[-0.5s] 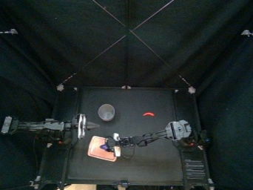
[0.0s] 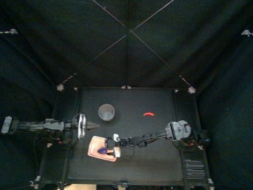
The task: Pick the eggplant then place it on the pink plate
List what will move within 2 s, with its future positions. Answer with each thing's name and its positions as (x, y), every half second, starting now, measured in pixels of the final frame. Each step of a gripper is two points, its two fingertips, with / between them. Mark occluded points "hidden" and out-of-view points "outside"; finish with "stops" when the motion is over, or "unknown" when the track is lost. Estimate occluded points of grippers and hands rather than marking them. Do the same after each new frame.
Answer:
right gripper: (104, 142)/(103, 154) (117, 130)/(116, 142) (142, 123)/(142, 135) (149, 123)/(150, 134) (151, 123)/(152, 134)

